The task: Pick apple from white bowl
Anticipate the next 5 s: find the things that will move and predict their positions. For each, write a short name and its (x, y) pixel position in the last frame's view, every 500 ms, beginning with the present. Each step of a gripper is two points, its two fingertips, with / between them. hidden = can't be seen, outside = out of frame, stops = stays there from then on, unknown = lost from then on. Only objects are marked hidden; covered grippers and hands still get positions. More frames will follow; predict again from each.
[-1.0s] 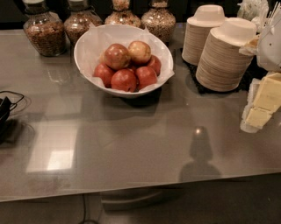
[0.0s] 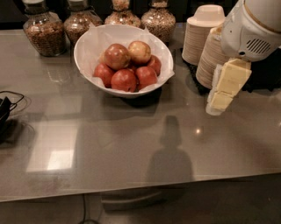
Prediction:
robot gripper with yellow fingers: (213, 112)/(211, 32) (189, 94)/(187, 18) (182, 89)/(180, 14) (177, 87)/(178, 14) (164, 81)/(170, 14) (155, 73)/(162, 17) (149, 70)/(155, 21) (143, 68)/(150, 22) (138, 63)/(143, 25) (136, 62)/(142, 26) (135, 63)/(142, 30)

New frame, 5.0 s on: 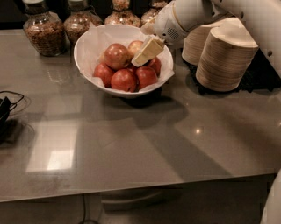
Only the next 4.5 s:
yellow-red apple: (139, 52) (139, 52) (139, 52) (139, 52) (138, 52) (138, 52) (139, 51) (138, 40) (140, 36) (143, 45)
robot gripper with yellow fingers: (135, 63)/(142, 30) (135, 64)/(142, 32) (135, 66)/(142, 35) (135, 64)/(140, 39) (135, 63)/(138, 42) (135, 63)/(138, 42) (135, 63)/(139, 42) (136, 52)/(141, 30) (138, 49)/(144, 24) (142, 58)/(145, 32)

